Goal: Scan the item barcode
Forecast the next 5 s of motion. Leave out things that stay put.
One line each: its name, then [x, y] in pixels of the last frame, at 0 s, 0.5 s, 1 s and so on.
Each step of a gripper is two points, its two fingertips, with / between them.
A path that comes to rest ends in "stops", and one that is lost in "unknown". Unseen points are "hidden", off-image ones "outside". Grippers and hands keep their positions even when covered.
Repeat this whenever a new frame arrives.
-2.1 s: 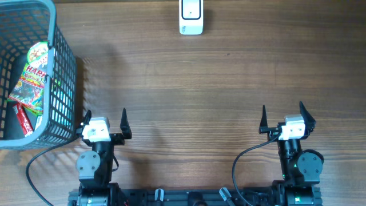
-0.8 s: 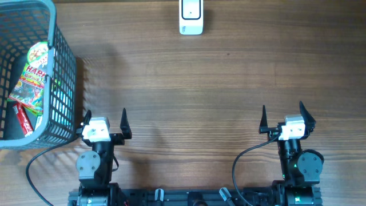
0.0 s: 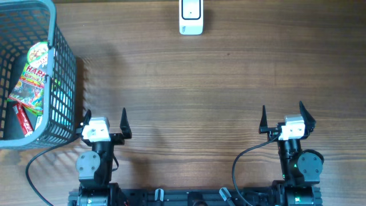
robot's left gripper: [91, 111]/[122, 109] [100, 105]/[131, 108] [71, 76]/[111, 77] [51, 18]/[94, 15] outside/[11, 12] outside/[7, 34] [10, 62]/[33, 40] [26, 63]/[46, 43] [31, 57]/[53, 38] [33, 59]/[55, 41] [30, 64]/[54, 47]
robot's right gripper: [264, 107]/[298, 103] [264, 104]/[299, 99] [268, 97]/[303, 89] [259, 56]/[289, 54] [254, 41]/[281, 48] [252, 41]/[278, 50] stops

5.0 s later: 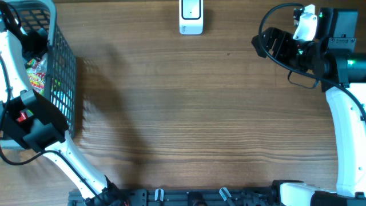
cup of instant noodles: [41, 58] [41, 58] [41, 58] [41, 59] [37, 54] [32, 47] [30, 42] hidden [142, 39] [177, 100] [189, 116]
robot's left gripper: [30, 64]/[54, 47] [29, 61]/[52, 44] [30, 62]/[52, 44] [35, 63]/[57, 45] [40, 65]/[58, 50] [36, 60]/[52, 47] outside/[6, 13] [30, 7]/outside [152, 54]/[175, 52] [169, 91]/[189, 91] [182, 107]/[202, 109]

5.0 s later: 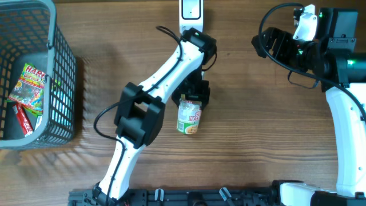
green Haribo candy bag: [33, 90] [33, 90] [33, 90] [33, 90] [33, 90] [33, 90] [33, 90] [33, 90] [33, 86] [9, 56] [49, 56]
robot's left gripper: [182, 107]/[202, 109] [182, 102]/[209, 105] [172, 87]/[199, 87] [159, 75]/[188, 74] [39, 30]/[73, 7] outside/[8, 51] [17, 104]/[36, 81] [21, 92]/[43, 73] [36, 88]/[39, 87] [10, 64]/[10, 64] outside

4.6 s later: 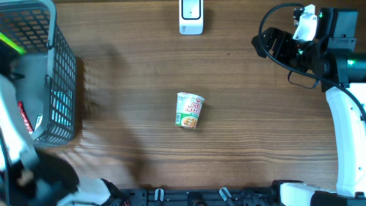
green Haribo candy bag: [3, 49] [61, 58] [119, 67] [157, 73] [163, 76] [169, 78] [163, 74] [151, 66] [147, 66] [157, 81] [166, 87]
robot's left gripper: outside [24, 24]/[24, 24] [130, 51]/[130, 51] [158, 71]/[158, 71] [143, 74]/[166, 71] [140, 82]/[157, 74] [158, 83]/[158, 83] [129, 55]/[129, 55] [141, 59]/[141, 59] [166, 75]/[175, 83] [154, 67]/[177, 80]

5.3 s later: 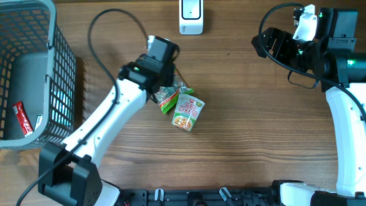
green Haribo candy bag: [167, 89] [166, 88] [160, 87] stops
robot's left gripper: [149, 69]/[166, 71] [170, 80]/[170, 80] [164, 84]/[164, 84] [159, 75]/[159, 75] [159, 98]/[159, 98] [165, 82]/[165, 82] [175, 91]/[175, 91] [119, 34]/[140, 28] [17, 78]/[39, 52] [29, 102]/[47, 78] [46, 106]/[65, 87]

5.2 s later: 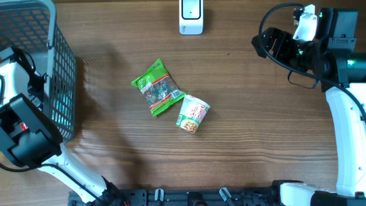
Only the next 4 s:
teal packet: [60, 107] [59, 106] [13, 68] [51, 54] [126, 88] [115, 104] [111, 107] stops
robot's left gripper: [51, 107]/[68, 90] [58, 94]/[58, 94] outside [46, 31]/[47, 31] [126, 74]/[126, 74] [114, 88]/[114, 87] [91, 64]/[119, 51] [2, 85]/[26, 54] [10, 126]/[32, 102]

